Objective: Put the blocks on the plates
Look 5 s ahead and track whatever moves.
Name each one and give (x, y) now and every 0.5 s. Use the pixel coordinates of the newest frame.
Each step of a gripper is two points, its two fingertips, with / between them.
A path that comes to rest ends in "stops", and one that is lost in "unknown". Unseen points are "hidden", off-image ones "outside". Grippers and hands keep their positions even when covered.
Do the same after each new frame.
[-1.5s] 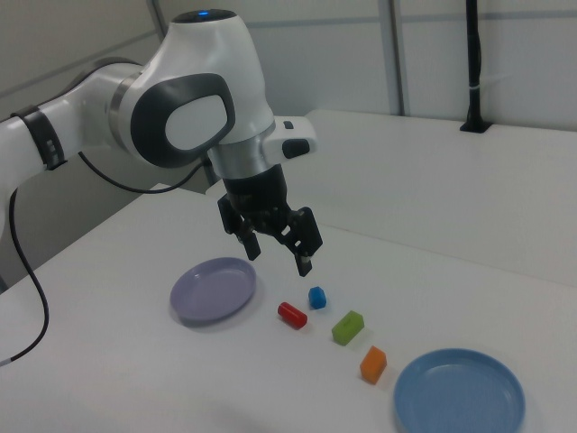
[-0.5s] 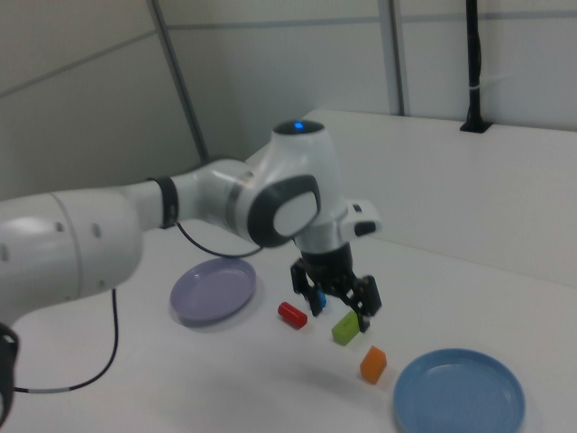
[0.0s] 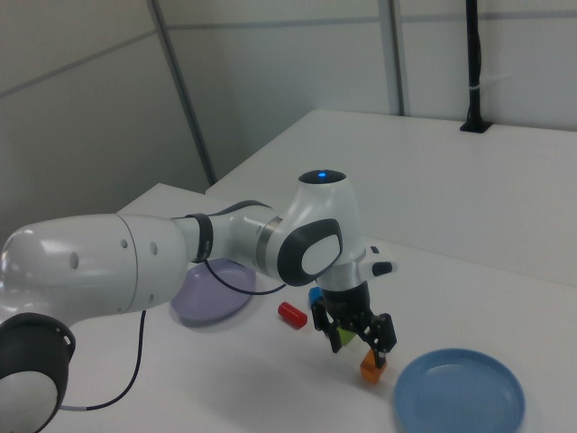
orange block: (373, 364) (387, 361) (400, 357) (426, 380) (441, 399) stops
green block: (348, 327) (348, 327) (348, 327) (348, 327) (348, 327) (348, 327) (350, 328) (354, 330) (361, 326) (362, 324) (370, 328)
gripper: (380, 364)/(339, 351) (377, 375)/(355, 366) (388, 359)/(373, 354) (446, 396)/(429, 386) (450, 410)/(425, 396) (416, 352)/(375, 330) (363, 346)/(327, 327) (364, 347)/(345, 337) (364, 339)/(352, 334) (388, 316)/(352, 312) (385, 316)/(344, 319)

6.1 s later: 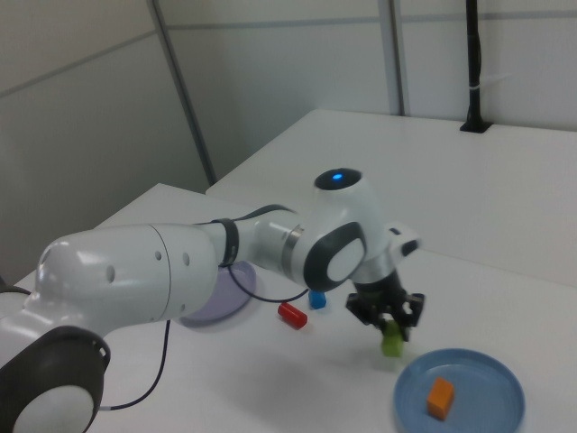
green block: (392, 338) (441, 385) (481, 421) (485, 419) stops
blue block: (317, 298) (317, 298) (317, 298) (317, 298) (317, 298) (317, 298) (317, 298) (313, 293) (304, 281) (286, 272) (235, 272)
gripper: (405, 338)/(388, 337) (472, 380)/(453, 374) (499, 410)/(465, 397) (455, 360)/(404, 347) (372, 303)/(329, 298) (325, 292)/(285, 293) (329, 292)/(294, 294) (331, 300)/(312, 302) (331, 297)/(315, 299) (289, 270)/(274, 271) (246, 276)/(232, 277)

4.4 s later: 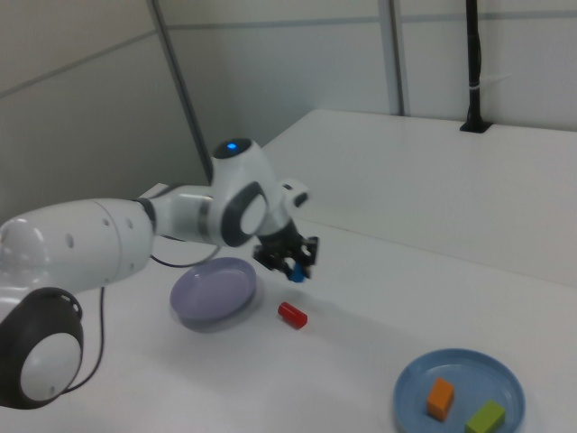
blue block: (297, 272) (246, 272) (236, 278) (236, 285) (236, 290) stops
red cylinder block: (292, 315) (292, 315) (292, 315) (292, 315) (292, 314) (292, 313) (293, 311) (277, 306) (233, 296) (207, 290) (215, 294)
gripper: (308, 276)/(292, 278) (244, 272)/(230, 273) (240, 287)/(217, 287) (273, 272)/(242, 267) (305, 313)/(270, 304) (303, 321)/(271, 310) (307, 325)/(280, 314) (305, 309)/(283, 300) (222, 280)/(199, 276) (222, 299)/(198, 296) (223, 286)/(191, 281)

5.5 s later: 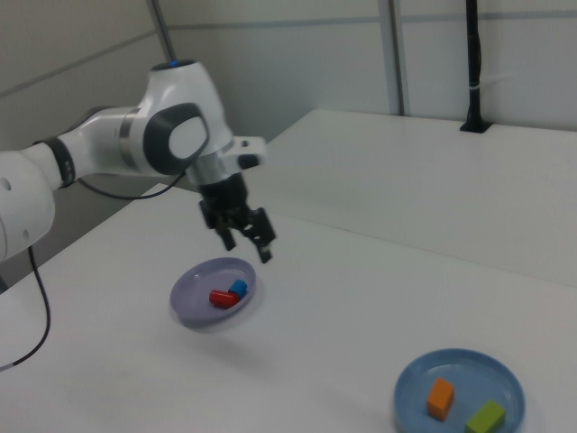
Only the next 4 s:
gripper: (267, 260)/(234, 249) (279, 269)/(243, 254) (267, 280)/(230, 263) (264, 279)/(227, 261) (266, 279)/(229, 262) (276, 281)/(239, 263) stops

